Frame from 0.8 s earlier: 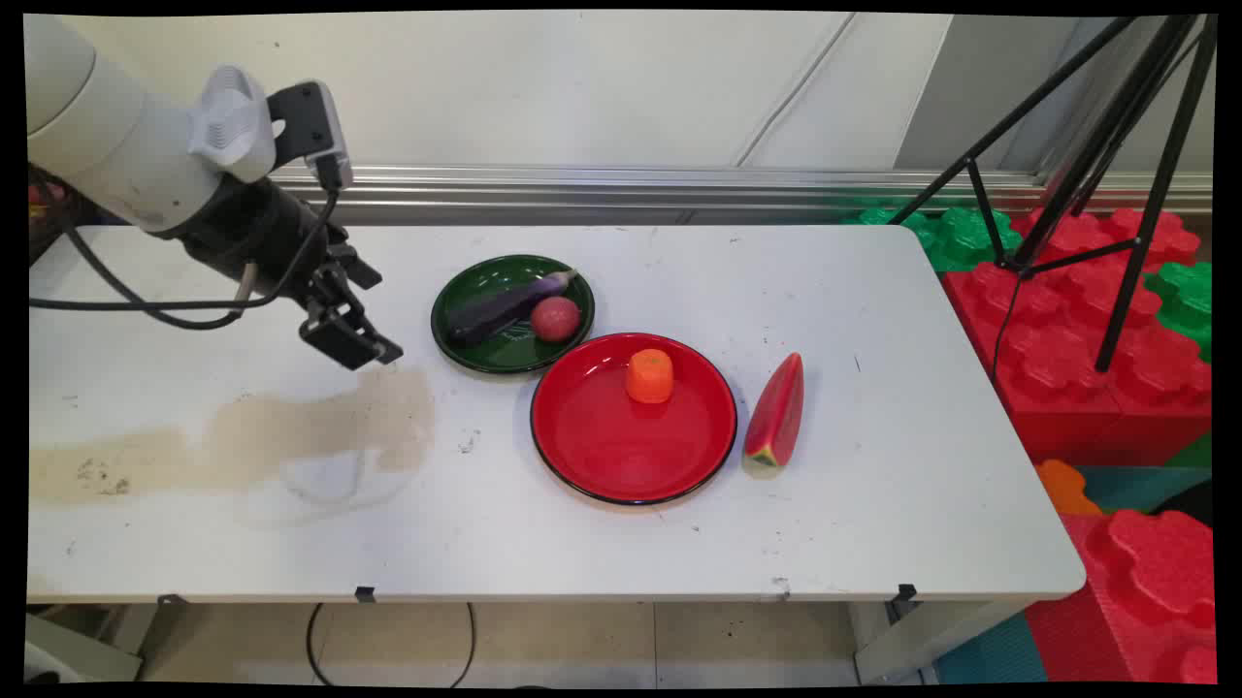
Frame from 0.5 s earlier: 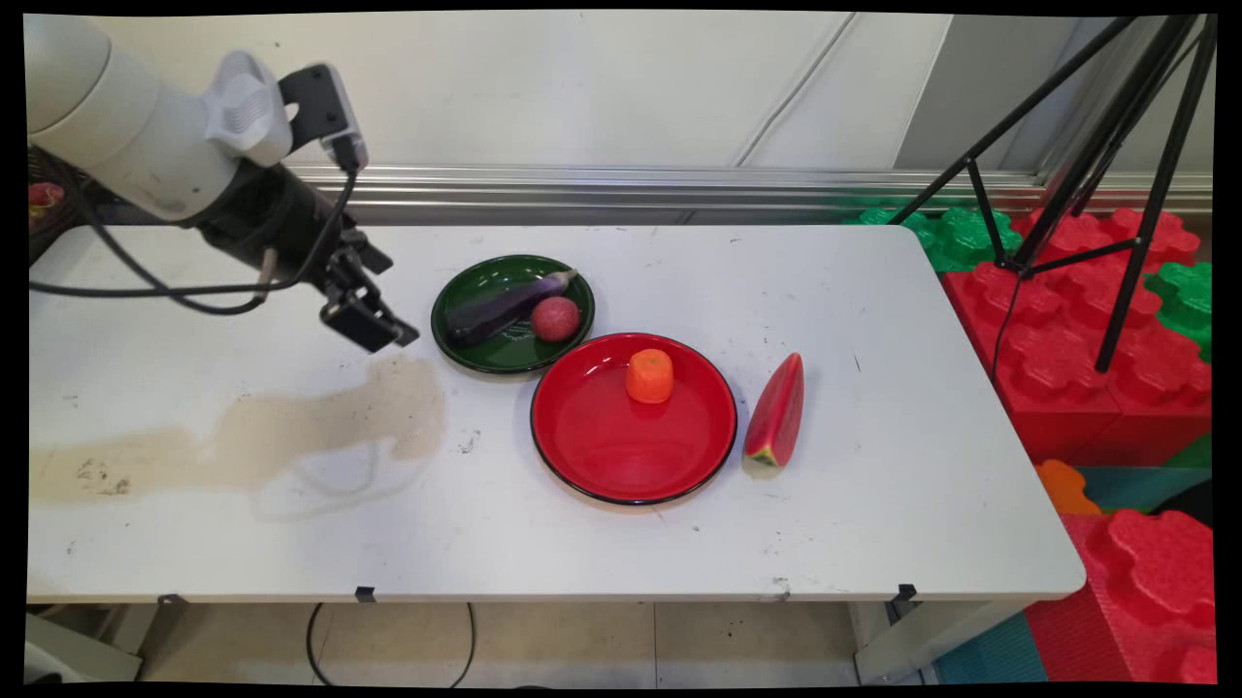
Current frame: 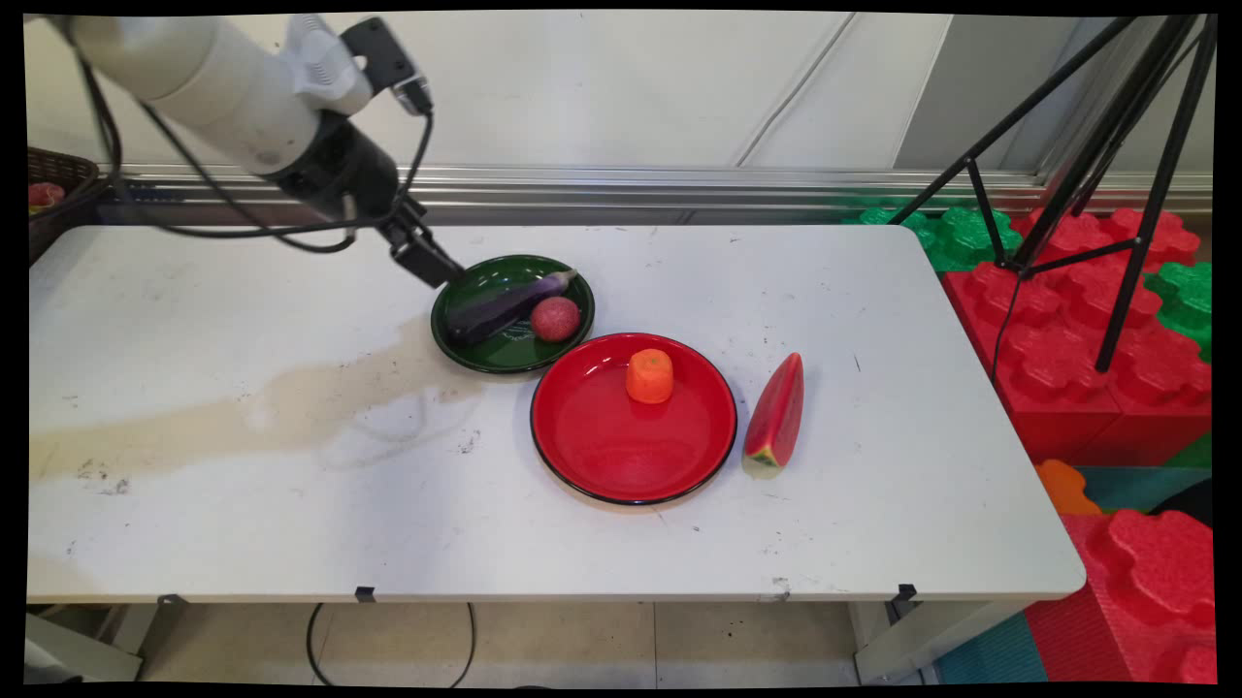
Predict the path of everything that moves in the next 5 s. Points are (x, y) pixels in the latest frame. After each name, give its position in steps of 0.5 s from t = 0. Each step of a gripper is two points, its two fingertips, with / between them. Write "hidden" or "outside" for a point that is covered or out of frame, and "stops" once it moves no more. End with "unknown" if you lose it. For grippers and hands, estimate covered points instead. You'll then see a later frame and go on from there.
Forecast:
purple eggplant: (506, 306) (506, 306) (506, 306) (506, 306) (506, 305) (506, 285) (504, 252) (503, 219) (525, 251) (549, 288) (584, 338)
black robot gripper: (458, 275)/(423, 215) (476, 280)/(448, 233) (490, 297)/(467, 259) (496, 325)/(474, 289) (494, 328)/(476, 299) (492, 310)/(477, 283) (491, 276)/(475, 251) (489, 243)/(474, 219) (500, 276)/(489, 250) (513, 314)/(505, 285) (540, 363)/(535, 333)

